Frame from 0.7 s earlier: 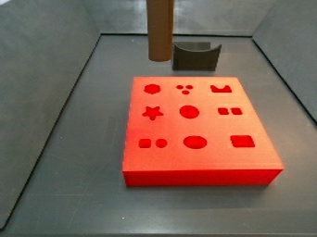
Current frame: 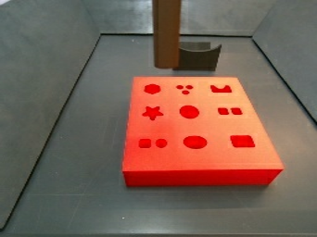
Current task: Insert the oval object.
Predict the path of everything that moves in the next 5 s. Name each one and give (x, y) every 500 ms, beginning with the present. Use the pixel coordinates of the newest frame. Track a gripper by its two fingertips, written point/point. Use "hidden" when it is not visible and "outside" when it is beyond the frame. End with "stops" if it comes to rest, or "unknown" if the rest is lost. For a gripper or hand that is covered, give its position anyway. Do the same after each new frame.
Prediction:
brown oval peg: (166, 32) (189, 40) (220, 48) (228, 53) (230, 61) (228, 71) (220, 81) (211, 88) (214, 94) (209, 95) (203, 99)
gripper: outside outside outside outside (264, 18)/(223, 19) (252, 42)/(215, 42) (239, 55)/(204, 55) (234, 61)/(199, 60) (236, 69)/(202, 68) (228, 70)/(195, 67) (224, 75)/(192, 73)

